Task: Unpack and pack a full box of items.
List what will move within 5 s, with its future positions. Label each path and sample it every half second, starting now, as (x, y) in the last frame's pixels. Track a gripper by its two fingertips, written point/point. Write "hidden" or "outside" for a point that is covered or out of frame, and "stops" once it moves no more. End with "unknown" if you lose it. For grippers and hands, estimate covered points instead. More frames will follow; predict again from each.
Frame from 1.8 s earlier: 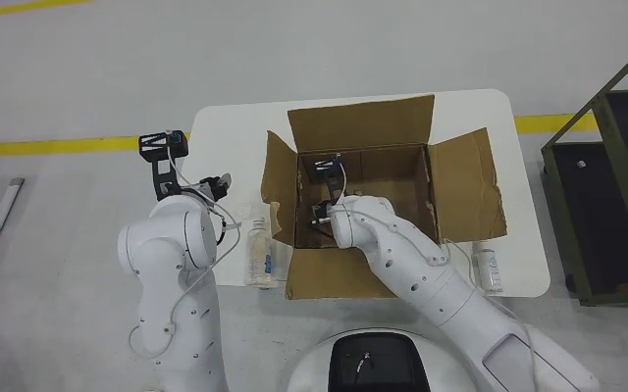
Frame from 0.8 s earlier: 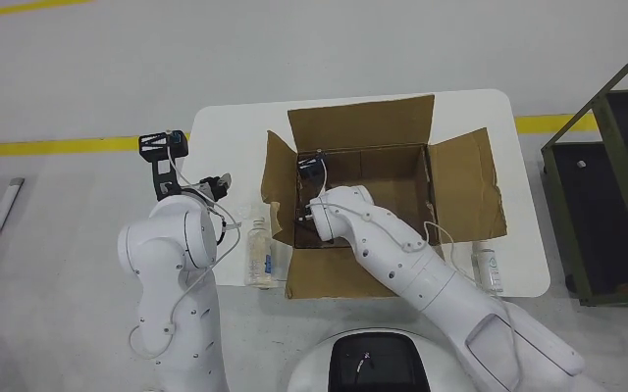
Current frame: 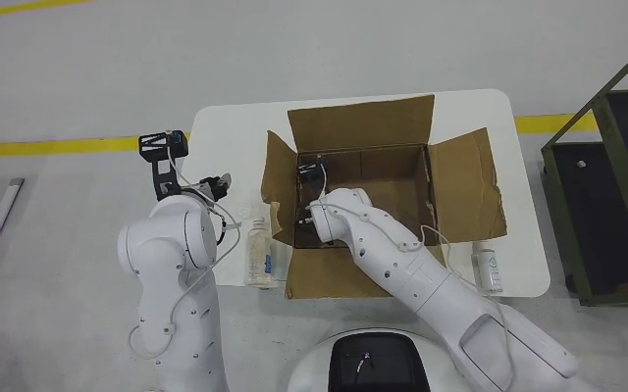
robot's right gripper: (309, 213)/(347, 202) (310, 215)/(344, 203) (314, 217)/(343, 207) (321, 213)/(338, 208) (326, 204)/(330, 203) (314, 198)/(337, 192) (317, 195)/(332, 191) (327, 183)/(327, 183) (331, 181)/(332, 181) (325, 183)/(325, 183) (325, 184)/(326, 184)

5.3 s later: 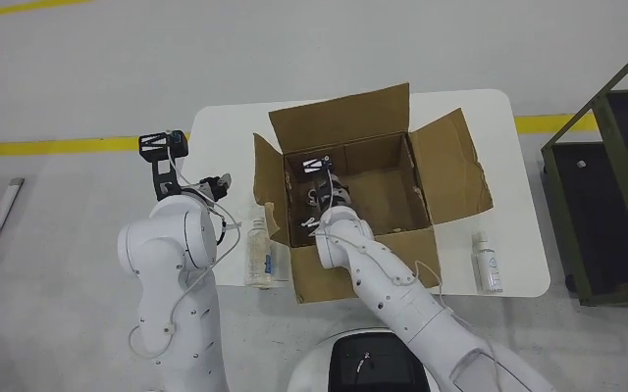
robot's left gripper: (163, 190)/(233, 177) (163, 190)/(233, 177) (168, 187)/(236, 175) (173, 183)/(242, 171) (223, 132)/(298, 133) (231, 125)/(308, 128) (251, 117)/(327, 124) (296, 143)/(367, 159) (301, 146)/(371, 163) (301, 146)/(371, 163) (324, 152)/(389, 177)
robot's right gripper: (328, 182)/(329, 182) (347, 163)/(352, 162) (430, 126)/(431, 126) (495, 143)/(496, 143) (499, 147)/(534, 150) (497, 152)/(584, 171) (505, 144)/(589, 167) (477, 160)/(540, 166) (465, 167)/(512, 178) (452, 169)/(498, 179) (460, 168)/(476, 174)

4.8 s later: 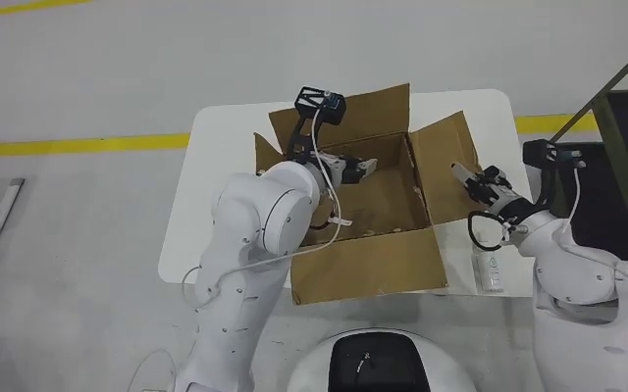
open cardboard box: (359, 191) (359, 191) (361, 191) (366, 191) (369, 191) (371, 190) (373, 190) stops
robot's left gripper: (310, 144)/(379, 165) (343, 173)/(388, 192) (326, 171)/(383, 195) (326, 172)/(382, 195) (329, 183)/(382, 206) (327, 183)/(375, 209) (325, 183)/(373, 207) (327, 189)/(353, 202) (318, 190)/(348, 204) stops
robot's right gripper: (450, 167)/(485, 177) (471, 171)/(472, 171) (473, 172)/(473, 172) (483, 172)/(483, 172) (485, 175)/(486, 175) (486, 174)/(486, 175) (488, 174)/(488, 174) stops

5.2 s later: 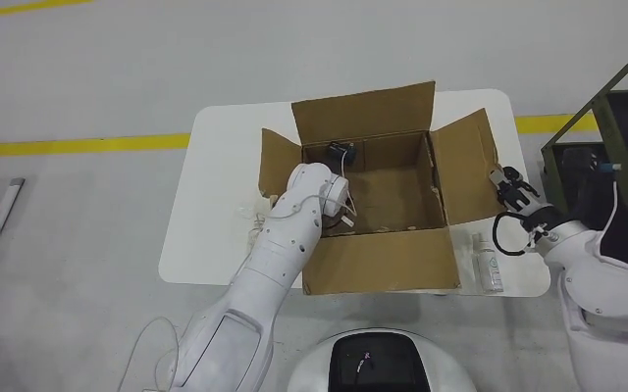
robot's left gripper: (327, 192)/(347, 201) (333, 185)/(370, 202) (317, 184)/(362, 200) (325, 186)/(371, 204) (332, 179)/(379, 201) (325, 183)/(367, 199) (331, 190)/(371, 207) (338, 189)/(380, 210) (326, 182)/(373, 204) (334, 189)/(380, 210) (340, 175)/(389, 195)

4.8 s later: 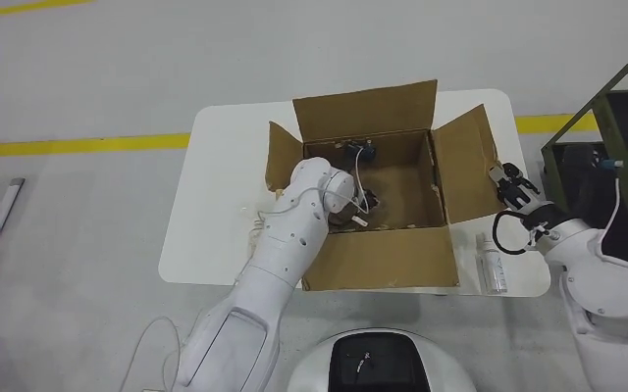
robot's left gripper: (337, 187)/(384, 207) (337, 153)/(390, 178) (296, 113)/(361, 134) (228, 118)/(298, 124) (212, 136)/(279, 136) stops
robot's right gripper: (491, 169)/(491, 169) (498, 151)/(514, 161) (475, 131)/(526, 135) (378, 184)/(417, 171) (389, 181)/(390, 180) (368, 172)/(368, 172) (362, 178)/(362, 177) (355, 178)/(355, 178) (339, 183)/(351, 176) (329, 189)/(350, 177) (327, 192)/(349, 179)

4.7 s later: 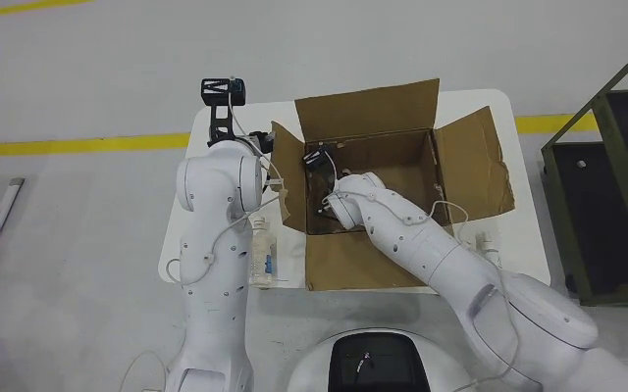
round metal flange: hidden hidden hidden hidden hidden (365, 181) (374, 175) (384, 170) (402, 164) (420, 157) (432, 148)
robot's right gripper: (327, 191)/(350, 178) (328, 193)/(349, 180) (339, 190)/(346, 186) (339, 185)/(346, 182) (343, 184)/(350, 181) (362, 178)/(370, 175) (373, 177)/(381, 174) (381, 169)/(390, 166) (419, 154)/(427, 155) (417, 156)/(424, 158) (456, 135)/(460, 139)

